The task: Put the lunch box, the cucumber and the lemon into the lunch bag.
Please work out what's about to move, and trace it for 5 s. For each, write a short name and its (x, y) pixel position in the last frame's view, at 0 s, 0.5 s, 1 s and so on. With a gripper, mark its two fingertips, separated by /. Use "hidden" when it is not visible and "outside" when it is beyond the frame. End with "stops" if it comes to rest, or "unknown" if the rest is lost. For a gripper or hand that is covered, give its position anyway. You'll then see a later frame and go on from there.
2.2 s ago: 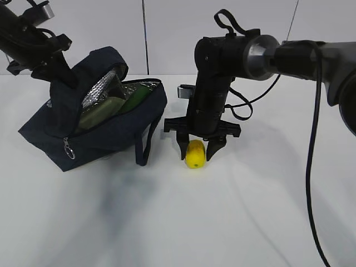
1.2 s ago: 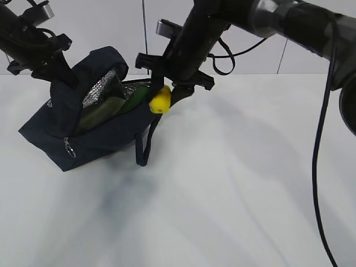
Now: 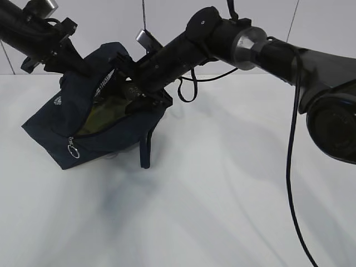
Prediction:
robot's right gripper: (105, 95)/(126, 109) (113, 87)/(134, 96) (137, 76)/(158, 82) (153, 63)/(175, 63) (172, 82)/(193, 79) (203, 111)/(225, 105) (192, 123)/(215, 122) (170, 124)/(191, 133) (156, 110)/(173, 123) (149, 119)/(166, 132) (140, 117)/(156, 129)

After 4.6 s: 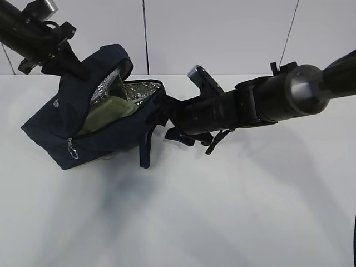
navy lunch bag: (95, 111) (95, 111) (102, 113) (109, 114) (129, 114) (162, 114) (161, 121) stops
green cucumber: hidden hidden hidden hidden (149, 107) (176, 98) (176, 99) hidden hidden hidden hidden
robot's left gripper: (86, 78)/(86, 78) (86, 78)/(86, 78) (86, 79)/(86, 79) (89, 80)/(89, 80) (126, 78)/(126, 78) (145, 64)/(145, 64) (142, 91)/(142, 91) (139, 94)/(139, 94) (134, 100)/(134, 100) (143, 91)/(149, 83) (143, 89)/(151, 79)
robot's right gripper: (149, 121)/(165, 134) (140, 116)/(155, 129) (147, 125)/(148, 126) (145, 122)/(145, 122) (172, 102)/(172, 102) (200, 61)/(201, 61) (189, 92)/(189, 92) (188, 95)/(188, 95) (191, 93)/(192, 93) (181, 93)/(193, 87) (182, 84)/(197, 78)

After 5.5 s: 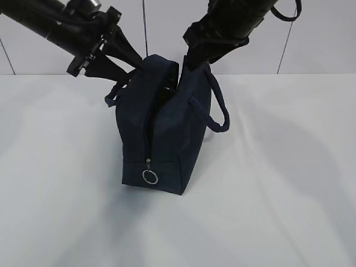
robot's left gripper: (131, 80)/(143, 68) (98, 62)/(113, 54) (47, 32)/(65, 28) (35, 12)/(51, 8) outside outside stops
robot's right gripper: (190, 67)/(207, 61) (200, 78)/(216, 71) (208, 44)/(226, 37) (230, 54)/(250, 46) (258, 105)/(280, 95) (278, 133)/(301, 125) (252, 147)/(273, 135) (219, 156)/(238, 142) (184, 196)/(200, 181) (164, 209)/(178, 194) (162, 196)/(177, 184)

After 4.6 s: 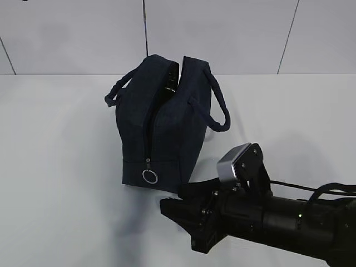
robot's right gripper: (164, 206)/(179, 192) (161, 196)/(175, 184) (154, 190)/(169, 178) (147, 189)/(161, 177) (144, 191)/(158, 180) (135, 186)/(149, 174) (134, 184)/(147, 171) (135, 184)/(149, 172) (130, 177)/(144, 165) (131, 184)/(144, 172) (134, 179)/(143, 172)

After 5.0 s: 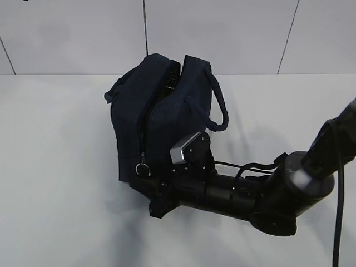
navy lunch bag: (161, 121) (161, 121) (161, 121) (161, 121) (161, 121) (161, 121) (163, 120) (165, 119) (165, 116) stops
robot's left gripper: outside outside outside outside outside outside outside (20, 3)/outside (26, 74)/(40, 72) (40, 110)/(52, 111) (75, 117)/(84, 120)
robot's right gripper: (134, 180)/(143, 172) (138, 174)/(146, 168) (141, 172)/(142, 171) (136, 181)/(136, 181) (132, 180)/(132, 180) (139, 173)/(139, 173) (155, 156)/(155, 156) (157, 139)/(157, 139) (154, 110)/(154, 110) (153, 87)/(153, 87) (152, 81)/(152, 81)

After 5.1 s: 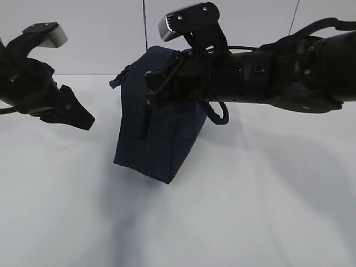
robot's left gripper: (84, 121)/(93, 124) (111, 124)/(121, 129) (128, 122)/(135, 126) (132, 126)/(132, 126) (133, 128)/(133, 128) (134, 131)/(134, 131) (134, 132)/(135, 132) (134, 132)/(135, 133) (138, 135)/(139, 135) (125, 84)/(134, 86) (140, 63)/(149, 63)
robot's right gripper: (152, 79)/(152, 79) (154, 76)/(154, 76) (154, 71)/(154, 71) (163, 59)/(163, 59) (168, 47)/(168, 47) (176, 41)/(176, 41) (191, 33)/(191, 33) (194, 35)/(194, 35) (199, 38)/(199, 38) (198, 36)/(198, 36) (196, 36)/(196, 36)

